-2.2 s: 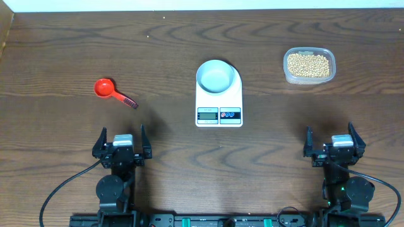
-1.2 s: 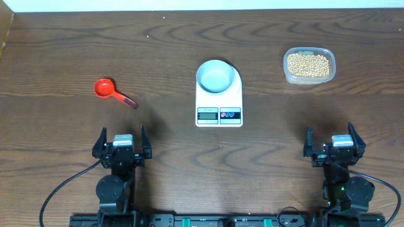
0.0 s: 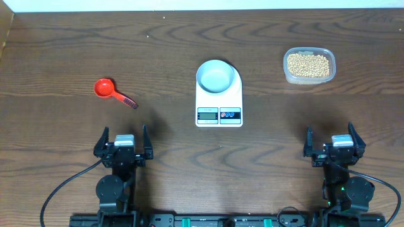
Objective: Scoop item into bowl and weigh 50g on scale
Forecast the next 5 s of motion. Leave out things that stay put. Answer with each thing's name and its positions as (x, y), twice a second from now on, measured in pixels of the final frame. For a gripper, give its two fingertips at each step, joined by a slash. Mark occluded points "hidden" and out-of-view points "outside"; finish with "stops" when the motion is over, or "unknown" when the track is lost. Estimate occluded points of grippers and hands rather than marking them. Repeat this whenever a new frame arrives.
robot's left gripper: (110, 128)/(144, 128) (116, 129)/(149, 131) (117, 117)/(150, 120) (120, 111)/(153, 115) (122, 109)/(155, 114) (123, 104)/(156, 108) (126, 98)/(157, 100) (115, 93)/(142, 83) (116, 104)/(129, 94) (120, 101)/(130, 92) (115, 99)/(125, 91)

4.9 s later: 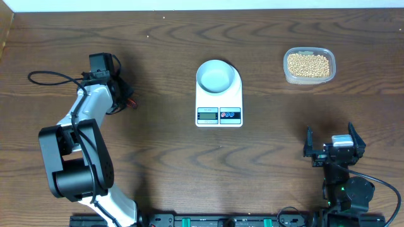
red measuring scoop: (112, 93) (112, 93) (112, 93) (112, 93) (112, 93) (112, 93) (117, 90) (119, 90) (126, 92) (132, 94) (149, 99)
robot's left gripper: (115, 99)/(124, 91) (118, 101)/(126, 94) (100, 78)/(110, 71) (86, 96)/(95, 88) (96, 102)/(103, 96) (99, 99)/(105, 93) (105, 93)/(112, 86) (104, 92)/(109, 88) (106, 93)/(107, 92) (112, 84)/(113, 83) (141, 96)/(142, 95)

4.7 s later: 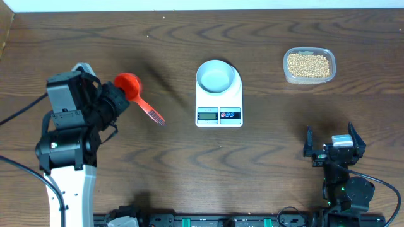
red measuring scoop: (135, 95) (159, 102) (164, 103) (164, 100) (164, 97) (165, 95) (166, 94) (167, 91) (168, 87) (172, 84) (182, 80)
robot's left gripper: (122, 91)/(123, 90) (149, 97)/(150, 96) (153, 95)/(153, 94) (152, 92)/(153, 92) (152, 89)/(153, 89) (153, 88)/(154, 87) (154, 87)/(154, 87) (154, 85)/(155, 85) (154, 85)/(155, 85) (158, 78)/(158, 77) (167, 74)/(167, 74)
robot's right gripper: (309, 127)/(347, 124) (309, 127)/(347, 124) (288, 135)/(323, 121) (273, 152)/(301, 125) (273, 150)/(296, 120) (274, 132)/(284, 99) (276, 125)/(281, 96) (281, 108)/(283, 80) (258, 98)/(261, 78) (237, 97)/(242, 81) (225, 85)/(232, 69)

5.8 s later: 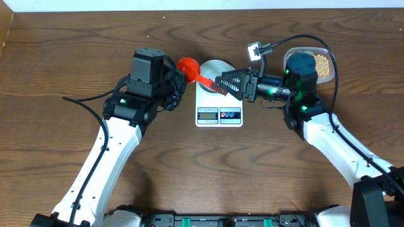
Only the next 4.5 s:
red measuring scoop: (198, 74) (197, 74) (197, 73) (211, 73) (234, 73) (258, 75) (283, 78) (298, 79) stops
robot's left gripper: (186, 79)/(186, 78) (186, 79)/(186, 78) (186, 79)/(187, 77) (183, 87)/(190, 69) (179, 83)/(196, 76) (215, 111)/(231, 114) (231, 126)/(247, 131) (230, 117)/(245, 123) (228, 112)/(243, 117) (227, 113)/(242, 118)
robot's right gripper: (216, 81)/(221, 76) (211, 84)/(214, 81) (212, 81)/(212, 81) (219, 81)/(219, 81) (254, 74)/(254, 74) (300, 82)/(300, 82) (303, 86)/(303, 86) stops

